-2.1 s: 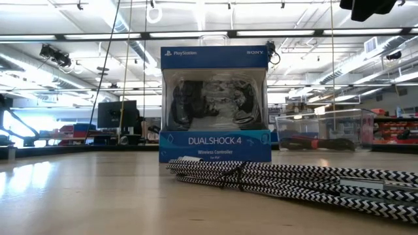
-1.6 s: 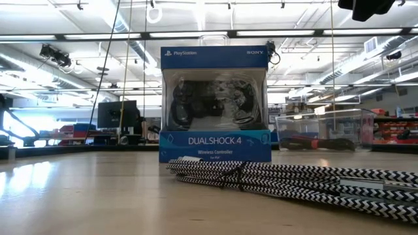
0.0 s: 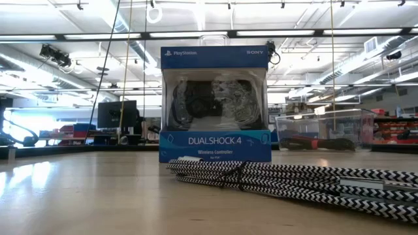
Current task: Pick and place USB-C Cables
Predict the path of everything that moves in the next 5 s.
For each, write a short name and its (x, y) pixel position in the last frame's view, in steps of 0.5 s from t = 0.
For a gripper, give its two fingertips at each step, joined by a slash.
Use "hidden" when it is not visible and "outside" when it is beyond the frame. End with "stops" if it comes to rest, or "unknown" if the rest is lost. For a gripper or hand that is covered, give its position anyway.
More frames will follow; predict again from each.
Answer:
black bundled cable: hidden hidden hidden (292, 54) (307, 78) (318, 107) (321, 137) stops
robot's right gripper: outside outside outside (281, 33)/(281, 33) (309, 72)/(309, 72) (315, 93)/(315, 93) (313, 104)/(319, 102) (303, 81)/(308, 80) (295, 5)/(292, 19) outside outside/(384, 14)

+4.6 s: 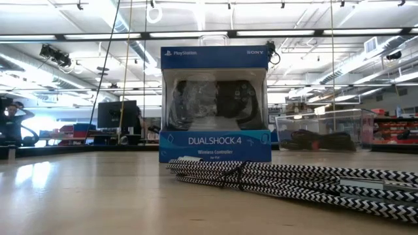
black and white braided cable: (303, 185) (303, 185) (303, 185) (303, 185) (303, 185) (303, 185) (302, 179) (301, 169) (308, 143) (338, 67) (337, 66)
robot's right gripper: outside outside/(387, 22) outside/(378, 21) outside/(387, 33) (404, 69)/(366, 104) (367, 128)/(340, 151) (367, 169)/(341, 179) (375, 211)/(359, 207) (352, 125)/(352, 126) (387, 57)/(387, 57) (359, 52)/(359, 52)

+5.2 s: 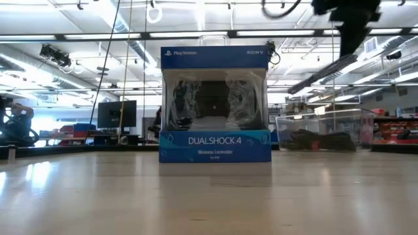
black and white braided cable: (323, 73) (326, 87) (338, 122) (340, 123) stops
robot's left gripper: outside outside outside outside (144, 4)/outside (163, 23)/(161, 18) (165, 36)/(164, 32) (158, 32)/(158, 28) (177, 23)/(176, 20) (185, 62)/(185, 59) (179, 84)/(177, 82)
robot's right gripper: (346, 62)/(346, 62) (343, 74)/(343, 74) (338, 82)/(340, 80) (323, 84)/(328, 81) (325, 101)/(328, 96) (355, 116)/(356, 110) (349, 119)/(352, 114) (331, 107)/(334, 104) (289, 71)/(293, 74) (269, 82)/(271, 83) (256, 90)/(259, 91)

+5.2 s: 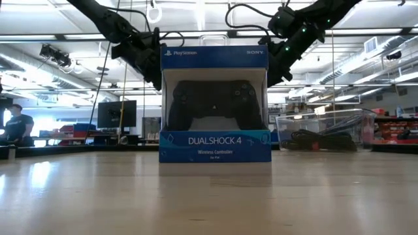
robot's left gripper: (177, 87)/(175, 85) (179, 108)/(177, 106) (178, 124)/(175, 126) (199, 110)/(195, 111) (199, 123)/(195, 123) (193, 131)/(191, 131) (198, 130)/(197, 129) (197, 103)/(197, 100) (196, 61)/(197, 59) (179, 61)/(180, 59) (172, 69)/(173, 68)
robot's right gripper: (253, 87)/(258, 89) (241, 72)/(245, 76) (234, 63)/(237, 65) (236, 66)/(238, 69) (244, 74)/(245, 78) (241, 71)/(243, 74) (248, 78)/(250, 82) (250, 82)/(253, 85) (248, 90)/(250, 95) (252, 114)/(254, 118) (249, 114)/(249, 118)

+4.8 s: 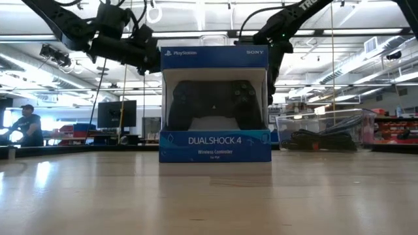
robot's left gripper: (175, 66)/(177, 65) (166, 78)/(168, 77) (162, 83)/(164, 83) (160, 85)/(162, 85) (161, 84)/(162, 83) (161, 84)/(162, 84) (163, 74)/(165, 73) (164, 72)/(165, 71) (163, 79)/(164, 78) (159, 88)/(160, 87) (158, 88)/(159, 88)
robot's right gripper: (250, 115)/(252, 119) (232, 109)/(234, 113) (220, 124)/(225, 128) (216, 133)/(222, 136) (215, 131)/(221, 135) (212, 131)/(216, 134) (217, 134)/(222, 137) (213, 139)/(218, 141) (211, 137)/(216, 140) (212, 140)/(220, 144) (211, 134)/(220, 138)

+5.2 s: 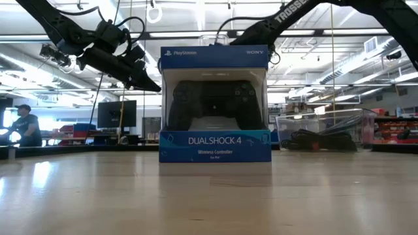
white coiled cable: hidden hidden hidden hidden hidden hidden (329, 99) (340, 114) (344, 120) stops
robot's left gripper: (158, 88)/(159, 88) (159, 88)/(160, 88) (159, 88)/(160, 87) (158, 90)/(160, 89) (158, 96)/(159, 95) (160, 97)/(161, 95) (162, 96)/(162, 95) (163, 94)/(164, 92) (164, 89)/(164, 87) (144, 22)/(144, 20) (117, 11)/(117, 11)
robot's right gripper: (213, 129)/(221, 131) (224, 141)/(233, 142) (222, 149)/(230, 150) (221, 150)/(226, 151) (224, 144)/(224, 144) (244, 83)/(244, 84) (321, 82)/(322, 82) (342, 108)/(346, 105) (327, 89)/(335, 85) (292, 37)/(297, 47) (298, 45)/(298, 46)

